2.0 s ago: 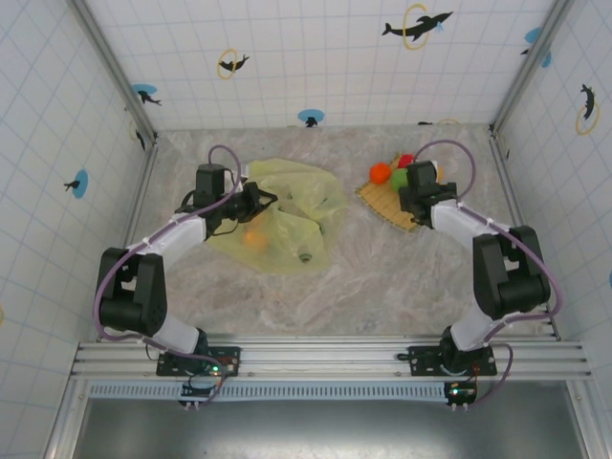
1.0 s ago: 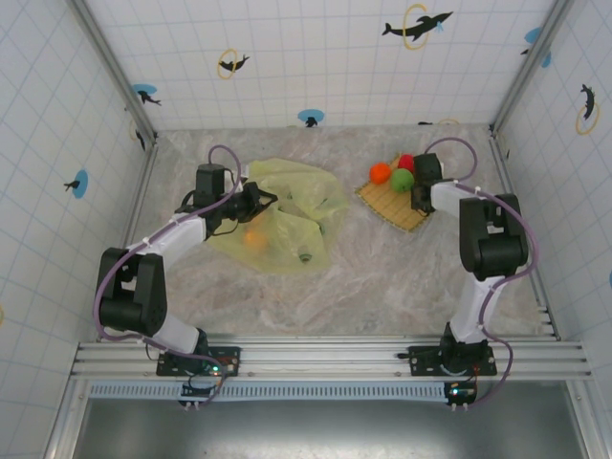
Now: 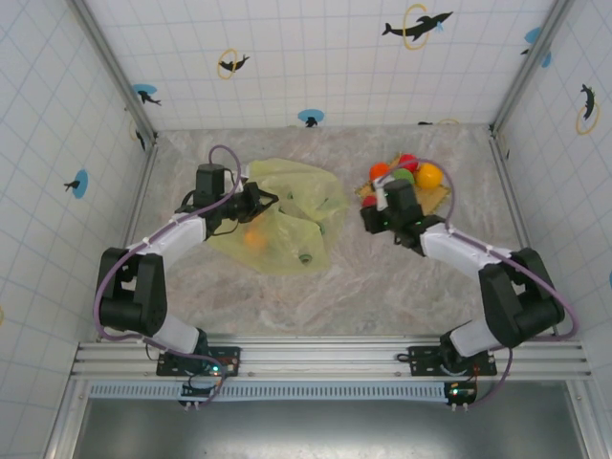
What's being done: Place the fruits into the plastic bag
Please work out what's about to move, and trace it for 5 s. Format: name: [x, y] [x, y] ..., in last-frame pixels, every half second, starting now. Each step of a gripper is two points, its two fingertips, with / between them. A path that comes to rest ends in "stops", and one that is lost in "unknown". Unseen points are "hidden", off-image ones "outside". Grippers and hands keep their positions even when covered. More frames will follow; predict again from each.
red-yellow apple: [370, 205] [318, 223] [295, 216] hidden hidden hidden [289, 209] stops
robot's left gripper: [277, 199]/[277, 199] [280, 196]/[280, 196] [285, 192]/[285, 192] [285, 191]/[285, 191] [285, 191]/[285, 191] [284, 193]/[284, 193] [281, 193]/[281, 193] [275, 192]/[275, 192] [268, 189]/[268, 189] stops
robot's right gripper: [363, 211]/[382, 207] [314, 240]/[327, 231] [276, 221]/[288, 212] [268, 205]/[283, 202] [266, 204]/[287, 199] [277, 199]/[300, 193] [289, 206]/[311, 198] [305, 236]/[319, 222] [356, 197]/[381, 189] [365, 159]/[395, 154] [363, 165]/[390, 158]

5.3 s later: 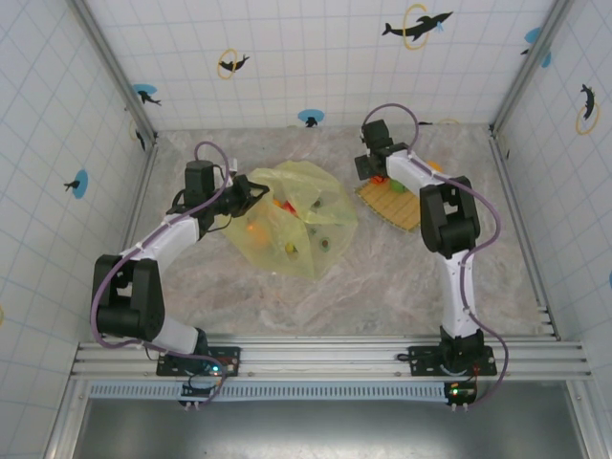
small dark orange tangerine: [380, 173] [380, 173] [379, 175] [362, 182] [335, 191] [308, 201] hidden hidden [299, 210] stops
robot's right gripper: [365, 168]/[389, 161] [368, 172]/[388, 165] [366, 167]/[383, 162] [348, 217]/[364, 209] [313, 242]/[326, 230] [295, 210]/[310, 201] [284, 190]/[303, 184] [283, 193]/[307, 185] [300, 206]/[324, 194] [357, 199]/[388, 192] [385, 173]/[418, 170]

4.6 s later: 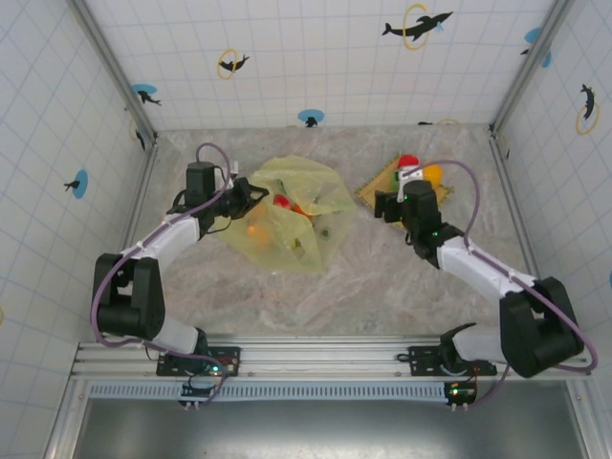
green round fruit: [402, 180] hidden [402, 180] [400, 182] hidden [331, 229] [305, 219] [288, 214] [283, 216] [280, 217] [278, 218]
robot's right gripper: [375, 193]/[407, 190] [385, 171]/[416, 168] [386, 172]/[414, 167] [387, 181]/[410, 176] [384, 183]/[404, 180] [329, 231]/[345, 220] [293, 227]/[307, 217] [262, 204]/[277, 197] [263, 207]/[282, 198] [283, 206]/[304, 196] [325, 200]/[348, 190]

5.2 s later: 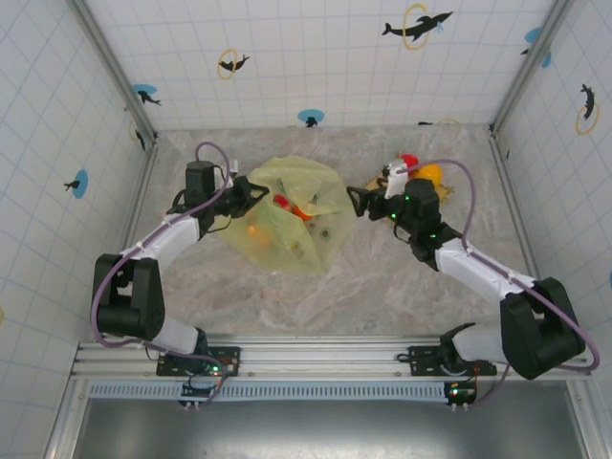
large yellow-orange fruit: [428, 175] [428, 175] [428, 175] [428, 176] [427, 176] [430, 177] [390, 185] [341, 218] [309, 223] [284, 202] [271, 194]
robot's right gripper: [348, 189]/[376, 181] [409, 174]/[442, 178] [421, 165]/[451, 172] [417, 164]/[444, 173] [418, 167]/[440, 175] [420, 168]/[440, 175] [403, 166]/[424, 169] [331, 224]/[348, 213] [299, 229]/[314, 218] [277, 201]/[291, 193] [264, 194]/[280, 189]

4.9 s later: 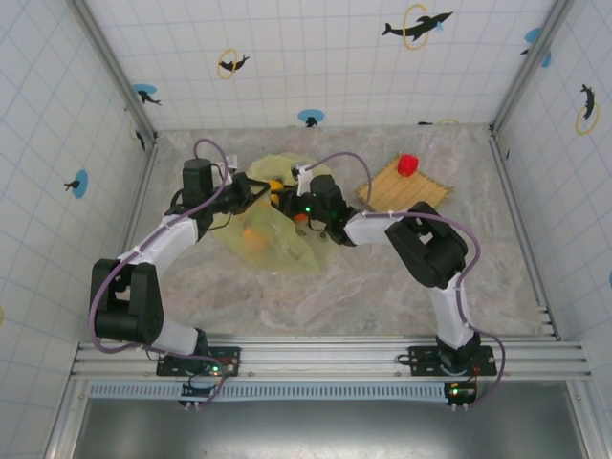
large yellow-orange fruit: [274, 192] [255, 202] [263, 196] stops
robot's right gripper: [265, 193]/[281, 188] [256, 201]/[273, 193] [268, 204]/[283, 196] [291, 196]/[310, 186] [342, 182]/[369, 175] [395, 163]/[429, 166] [397, 158]/[428, 163] [397, 156]/[422, 162] [398, 159]/[416, 164] [398, 157]/[416, 161] [326, 213]/[341, 207]

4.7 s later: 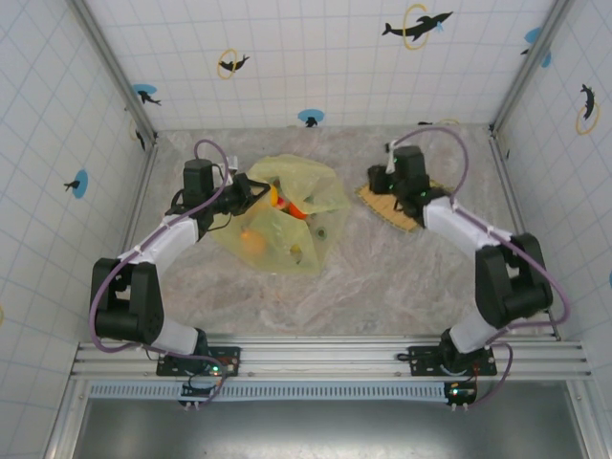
bright red fruit: hidden hidden [313, 226] hidden hidden hidden [298, 246] [298, 250] stops
robot's right gripper: [370, 170]/[388, 171] [316, 222]/[330, 215] [293, 227]/[305, 219] [275, 228]/[284, 221] [255, 208]/[265, 203] [250, 215]/[266, 207] [267, 210]/[284, 201] [290, 207]/[310, 195] [315, 206]/[336, 191] [341, 222]/[364, 209] [338, 224]/[362, 212]

